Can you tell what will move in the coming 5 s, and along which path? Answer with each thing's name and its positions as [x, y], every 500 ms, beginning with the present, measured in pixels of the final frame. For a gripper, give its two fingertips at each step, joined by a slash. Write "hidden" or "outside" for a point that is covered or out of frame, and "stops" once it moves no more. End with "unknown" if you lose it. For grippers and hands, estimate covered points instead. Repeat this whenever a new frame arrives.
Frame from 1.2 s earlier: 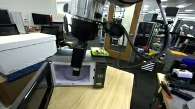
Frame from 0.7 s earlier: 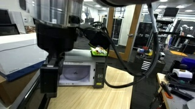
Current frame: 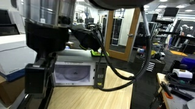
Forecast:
black microwave door: [36, 92] [36, 92] [36, 92] [36, 92] [36, 92] [36, 92] [38, 92] [47, 92] [56, 93] [66, 85] [70, 78]
gripper: [51, 72]/[41, 95] [15, 78]/outside [32, 58]/[17, 76] [29, 62]/[14, 81] [13, 73]/outside [8, 90]/[5, 94] [2, 102]/[2, 103] [13, 102]/[13, 103] [36, 84]/[36, 84] [64, 80]/[64, 81] [74, 67]/[73, 67]

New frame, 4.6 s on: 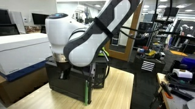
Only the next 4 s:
black microwave door: [68, 82] [71, 77] [72, 75] [73, 75] stops
gripper: [67, 79]/[67, 79] [74, 65]/[74, 66] [75, 65]/[74, 65] [77, 64]/[77, 64] [73, 67]/[71, 70] [73, 59]/[70, 68] [89, 47]/[88, 51] [114, 42]/[115, 46] [120, 40]/[121, 46]

